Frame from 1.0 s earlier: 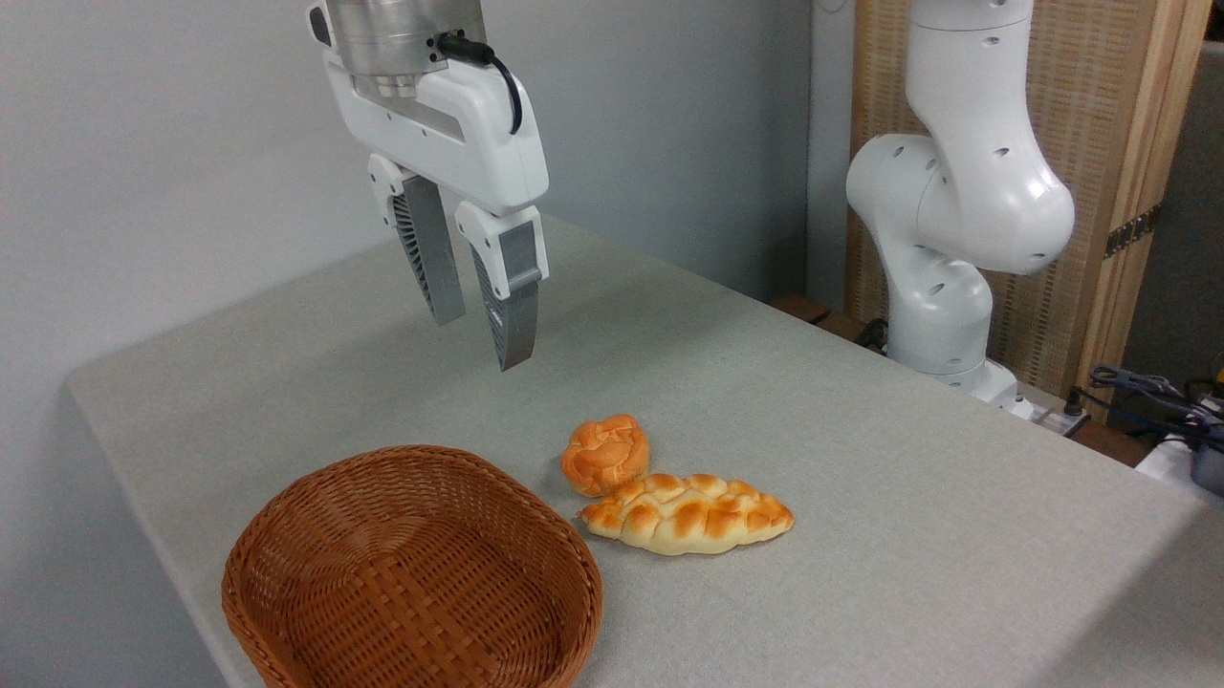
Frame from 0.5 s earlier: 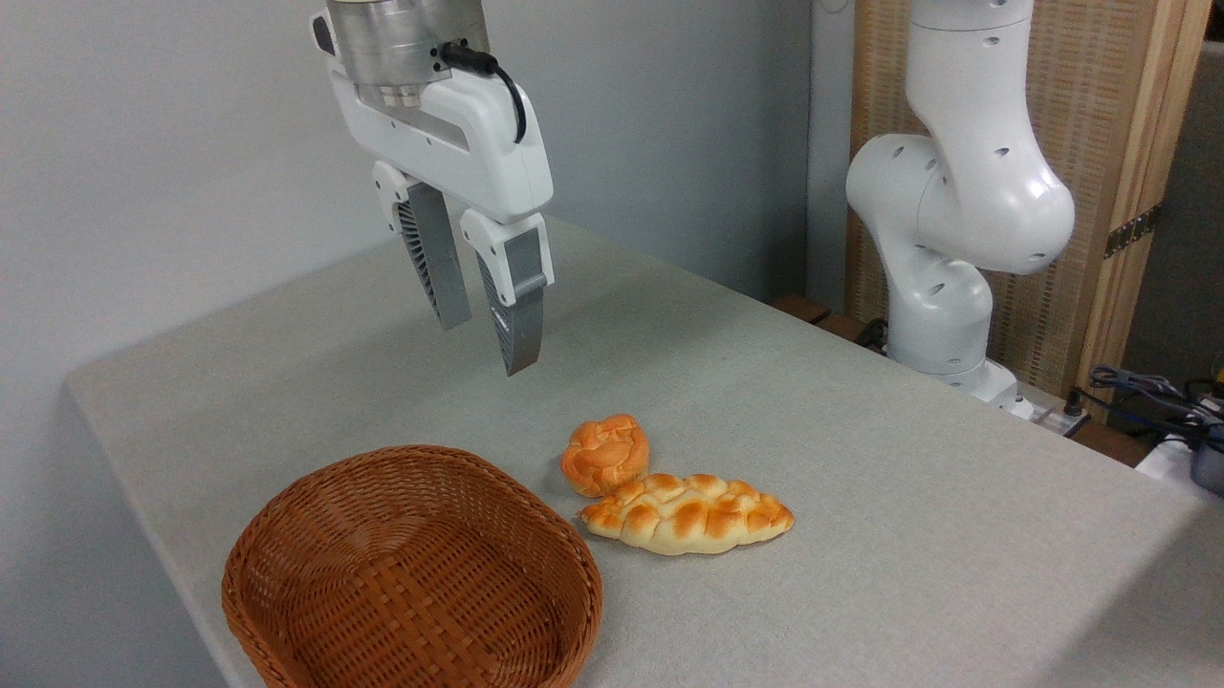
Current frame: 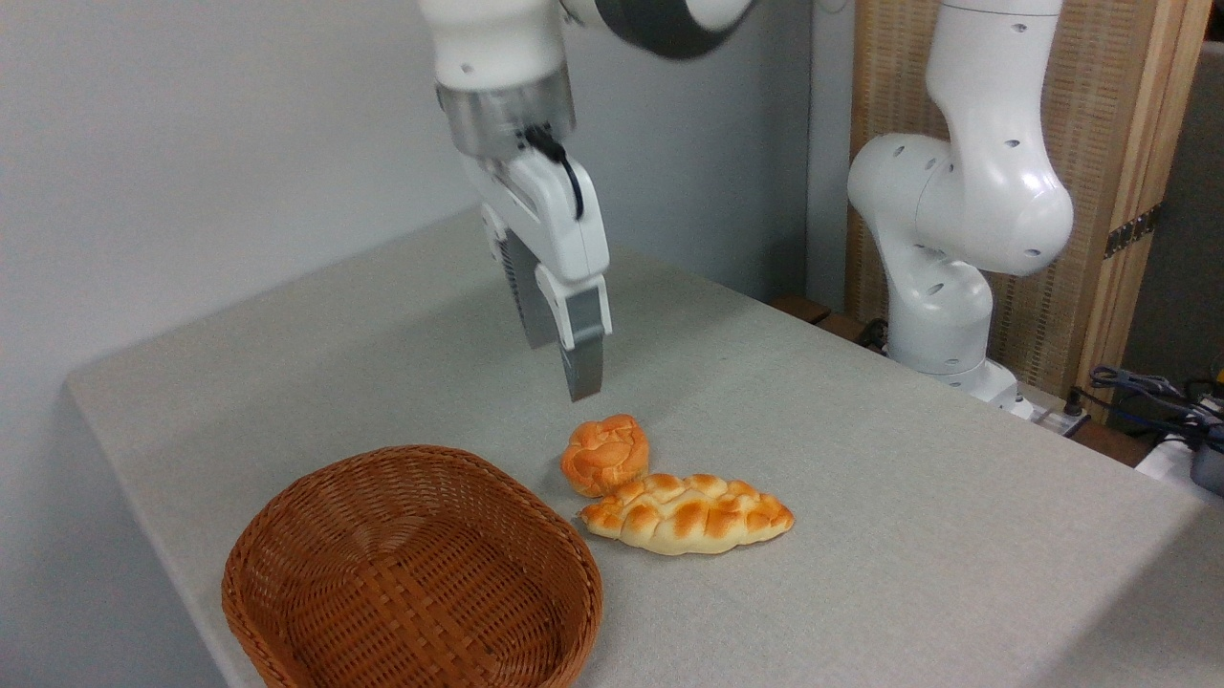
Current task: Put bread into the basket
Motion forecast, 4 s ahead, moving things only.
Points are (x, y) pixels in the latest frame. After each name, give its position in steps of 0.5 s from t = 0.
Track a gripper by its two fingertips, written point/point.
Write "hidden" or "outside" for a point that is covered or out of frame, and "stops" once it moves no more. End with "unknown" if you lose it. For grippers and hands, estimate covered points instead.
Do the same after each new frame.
round orange bread roll: (604, 457) (604, 457) (605, 452) (606, 447) (513, 470) (419, 494) (346, 518) (354, 549) (361, 579)
robot gripper: (543, 344)/(585, 396) (602, 420)/(616, 462) (603, 427)/(613, 457) (604, 434)/(610, 451) (516, 456)/(519, 474) (428, 477)/(427, 496) (367, 477)/(369, 498) (413, 384)/(445, 419) (459, 292)/(520, 340)

